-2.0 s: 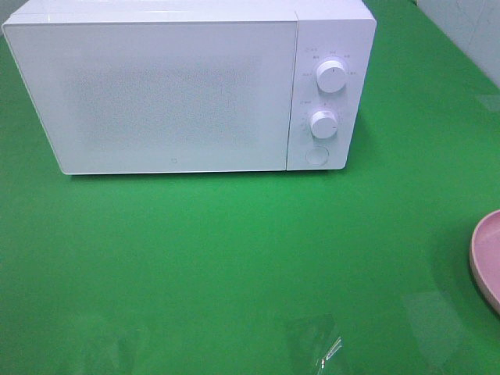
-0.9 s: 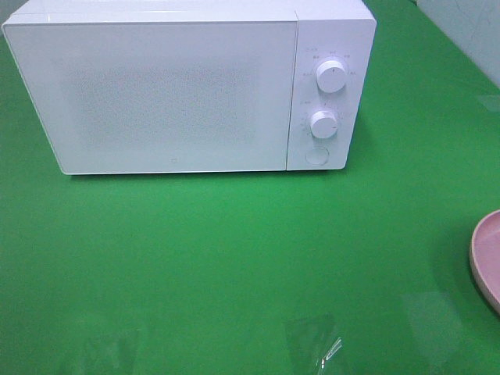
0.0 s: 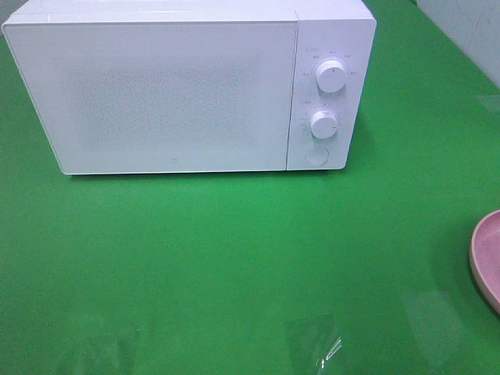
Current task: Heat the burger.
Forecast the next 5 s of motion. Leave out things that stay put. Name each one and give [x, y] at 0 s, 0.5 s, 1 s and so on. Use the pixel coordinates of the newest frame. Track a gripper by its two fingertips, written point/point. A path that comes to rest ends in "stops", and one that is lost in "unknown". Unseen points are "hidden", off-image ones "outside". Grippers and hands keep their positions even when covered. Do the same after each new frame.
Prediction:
black robot gripper: outside outside [483, 102]/[486, 102] [448, 113]/[453, 113] [381, 138]/[388, 139] [329, 147]/[336, 148] [330, 142]/[336, 145] [329, 166]/[331, 171] [343, 172]/[345, 177] [331, 170]/[332, 175] [323, 163]/[324, 168]

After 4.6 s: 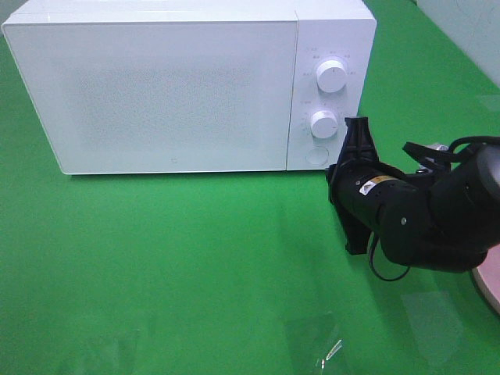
white microwave door: [159, 98] [159, 98] [159, 98] [159, 98] [159, 98] [141, 128] [122, 154] [96, 169] [91, 172] stops
black robot gripper: [327, 170]/[328, 175] [322, 162]/[323, 167] [316, 154]/[317, 159] [313, 153]/[314, 158] [313, 152]/[314, 156] [313, 152]/[314, 157] [315, 151]/[315, 156] [325, 144]/[326, 149] [328, 134]/[329, 139] [326, 155]/[328, 159] [335, 197]/[339, 201]

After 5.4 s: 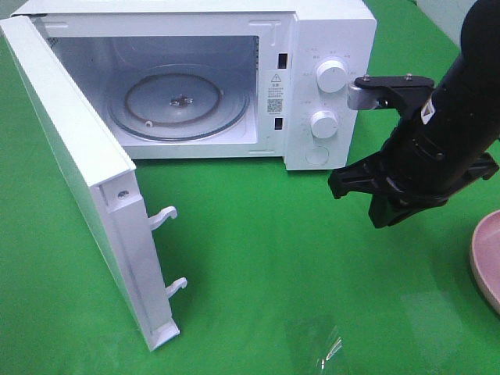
black robot gripper: [373, 223]/[379, 225] [459, 231]/[465, 233] [475, 255]/[498, 253] [454, 272]/[498, 265] [446, 285]/[498, 275] [459, 290]/[498, 281] [477, 292]/[497, 285] [484, 295]/[495, 289] [498, 278]/[498, 274] [498, 274]/[498, 269] [498, 270]/[498, 263]

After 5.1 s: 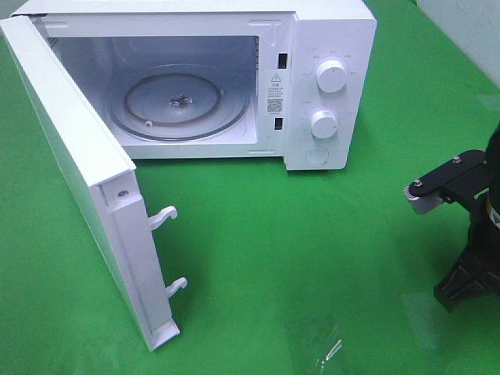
pink plate: hidden [498, 244] [498, 242] [498, 249] [489, 237] [438, 208] [402, 195] [366, 181] [326, 180] [298, 193] [288, 195]
burger with lettuce: hidden hidden hidden [498, 212] [489, 200] [437, 173] [392, 156] [346, 140] [297, 139] [265, 159] [255, 165]
black robot gripper: [498, 270]/[498, 262] [498, 291]/[498, 280] [498, 295]/[498, 284] [498, 299]/[498, 287] [486, 287]/[490, 274] [448, 255]/[451, 244] [420, 243]/[424, 231] [393, 231]/[397, 218] [366, 234]/[371, 221] [355, 248]/[362, 235] [353, 250]/[354, 237]

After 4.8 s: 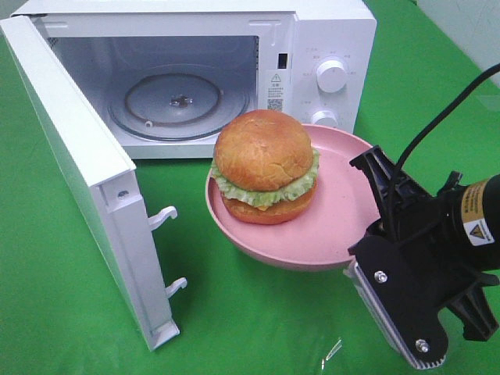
pink plate: [297, 197] [274, 193] [259, 176] [239, 158] [218, 143] [194, 136] [183, 131] [180, 129] [180, 114] [183, 100] [181, 98]
burger with lettuce: [265, 167] [241, 161] [229, 147] [212, 131] [193, 118] [172, 110] [162, 107] [161, 105] [162, 89] [166, 74] [164, 72]
black robot gripper: [363, 244]/[370, 230] [337, 259]/[330, 247] [321, 238]/[314, 226] [298, 211]/[294, 200] [271, 185]/[272, 175] [246, 170]/[247, 160] [230, 160]/[230, 151] [217, 154]/[218, 145] [207, 136]/[208, 128] [202, 122]/[203, 114] [199, 122]/[200, 114]

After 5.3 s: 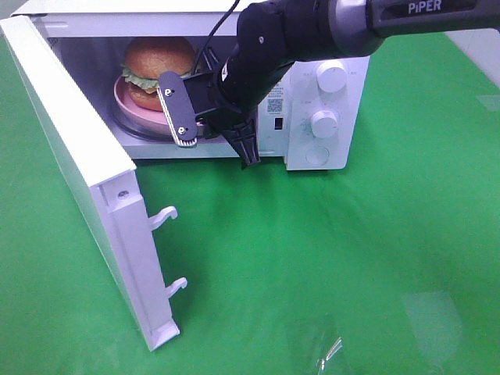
pink plate: [178, 99] [184, 109] stops
burger with lettuce: [161, 73] [163, 85] stops
black robot gripper: [197, 124]/[198, 116] [202, 128]/[198, 91] [213, 137]/[209, 94] [225, 145]/[221, 96] [244, 153]/[241, 100] [295, 162]/[298, 111] [345, 171]/[354, 122] [400, 198]/[413, 164] [450, 241]/[461, 234] outside outside

